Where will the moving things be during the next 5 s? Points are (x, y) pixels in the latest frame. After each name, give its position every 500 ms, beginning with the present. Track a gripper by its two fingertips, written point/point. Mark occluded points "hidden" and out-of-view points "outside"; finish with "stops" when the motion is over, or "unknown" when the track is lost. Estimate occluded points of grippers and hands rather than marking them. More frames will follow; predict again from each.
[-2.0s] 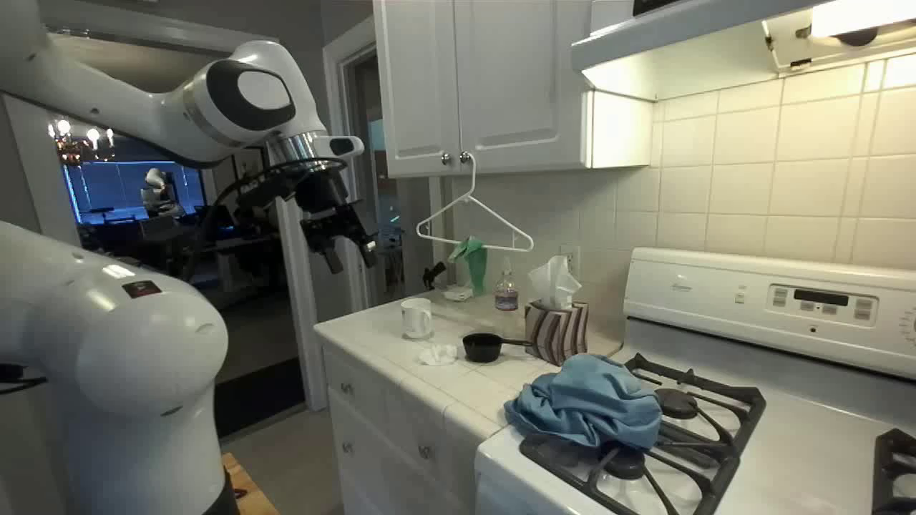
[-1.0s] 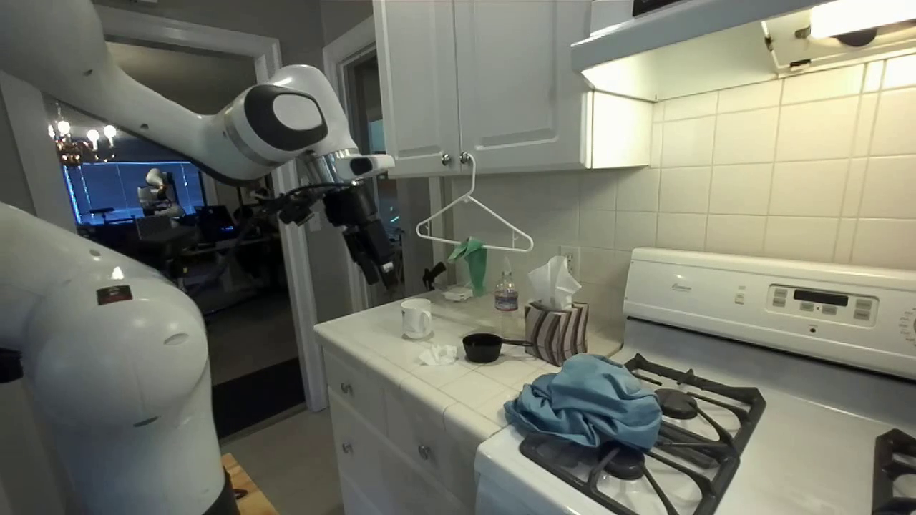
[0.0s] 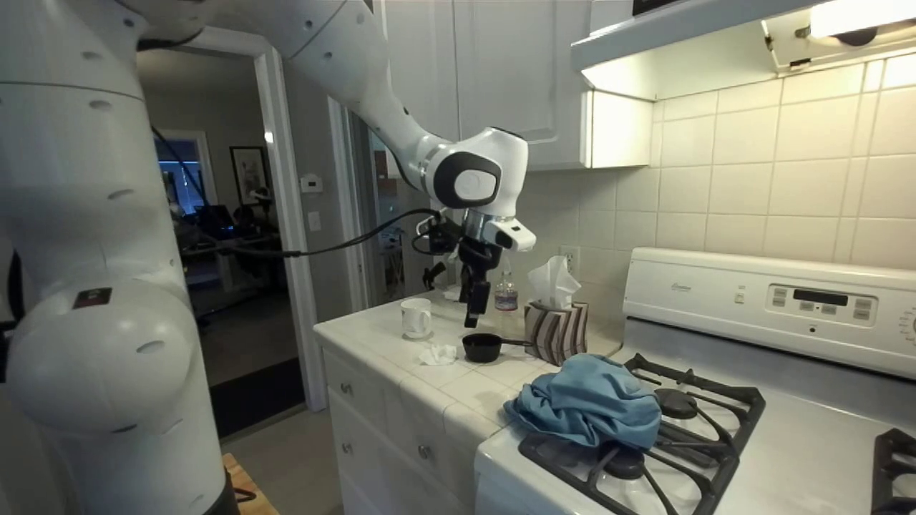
striped tissue box: (555, 328) (555, 328) (555, 328) (555, 328) (555, 328) (555, 328) (555, 328) (556, 328) (561, 324) (568, 320) (572, 316)
gripper: (471, 326)/(466, 304) (472, 321)/(467, 298) (474, 324)/(469, 302) (489, 344)/(473, 328) (499, 337)/(483, 329) (499, 333)/(494, 330) (502, 336)/(502, 336) (524, 344)/(523, 344) (544, 340)/(544, 340) (556, 338)/(556, 338) (577, 340)/(577, 339)

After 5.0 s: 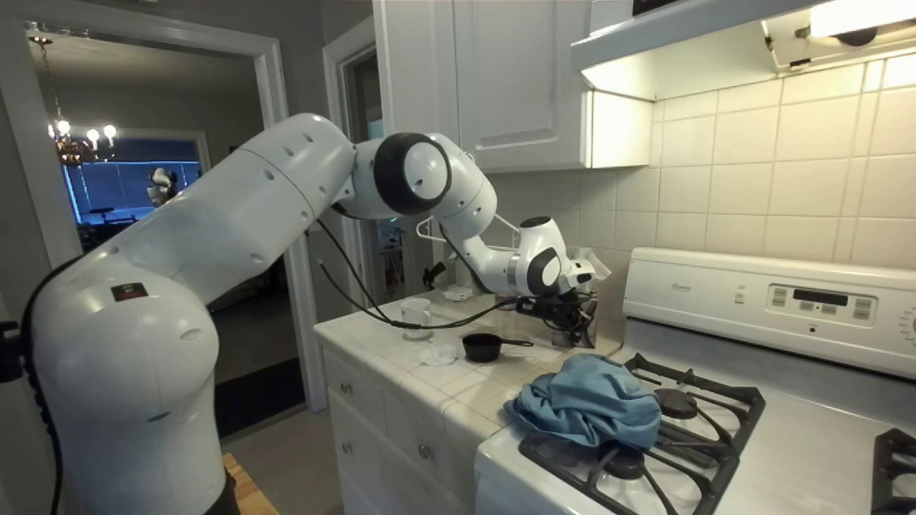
gripper: (577, 340)/(577, 339) (570, 333)/(569, 332) (565, 323)/(565, 323) (566, 332)/(565, 332) (593, 332)/(593, 332) (569, 365)/(569, 365) (539, 352)/(539, 351) (531, 350)/(531, 350) (534, 337)/(535, 336) (515, 331)/(520, 309) (501, 378)/(509, 334)

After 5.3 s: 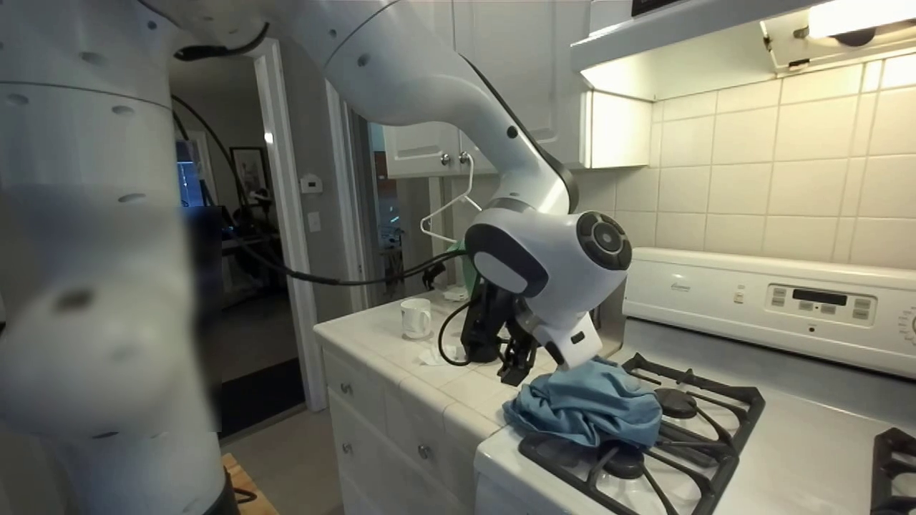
gripper: (502, 376)/(510, 332) (488, 358)/(494, 318) (497, 363)/(500, 326) (515, 371)/(517, 334) (516, 373)/(518, 337) (508, 368)/(512, 332) (501, 364)/(506, 329) (501, 358)/(506, 325) (505, 351)/(508, 327) (505, 348)/(508, 332) (506, 344)/(507, 339)

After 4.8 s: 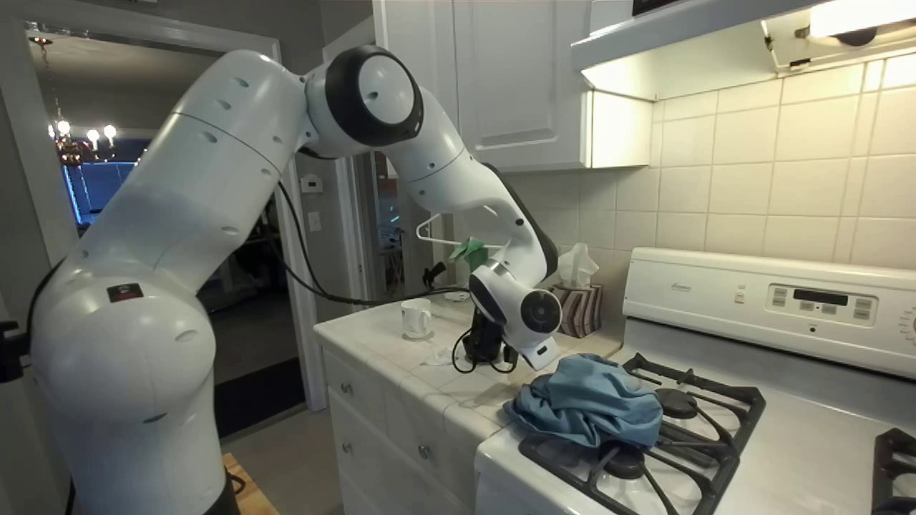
gripper: (506, 344)/(507, 338) (506, 343)/(506, 340) (506, 342)/(506, 342) (505, 341)/(505, 341) (506, 340)/(506, 340) (514, 346)/(514, 346) (515, 360)/(515, 360) (517, 350)/(517, 349) (513, 349)/(513, 334) (508, 356)/(508, 324) (500, 355)/(500, 322)

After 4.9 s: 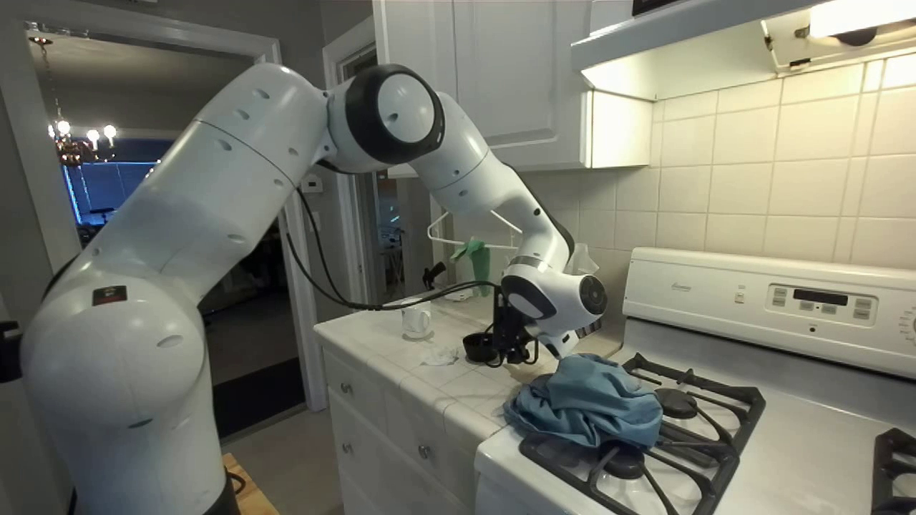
gripper: (502, 355)/(502, 321) (500, 355)/(499, 323) (501, 356)/(500, 323) (503, 355)/(500, 322) (506, 350)/(503, 320) (506, 346)/(504, 326) (512, 349)/(510, 333) (503, 345)/(503, 331) stops

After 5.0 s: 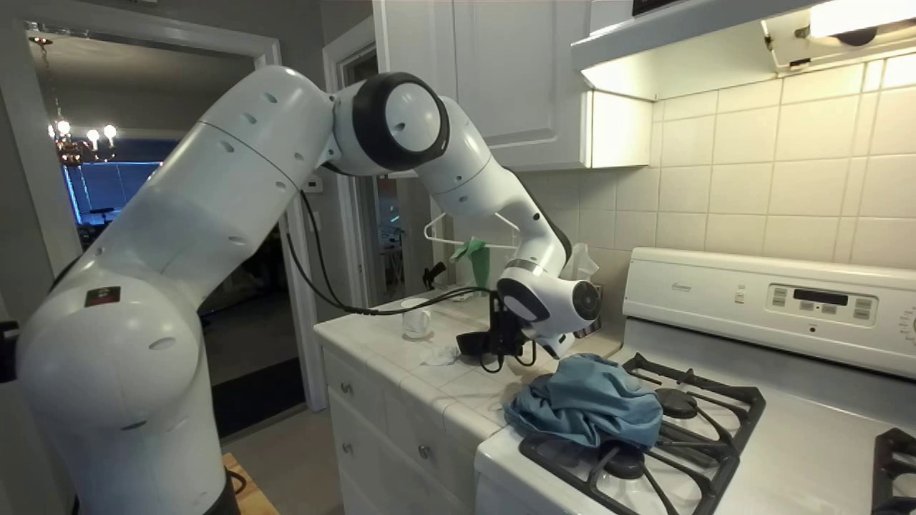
black measuring cup: (481, 342) (484, 333) (477, 322) (470, 311) (467, 308) (467, 309) (455, 303) (436, 293) (428, 288) stops
gripper: (498, 338)/(498, 336) (502, 327)/(502, 325) (500, 319)/(500, 317) (487, 307)/(487, 305) (485, 305)/(485, 303) (485, 306)/(485, 304) (471, 298)/(472, 297) (447, 287)/(447, 285) (439, 280)/(439, 278) stops

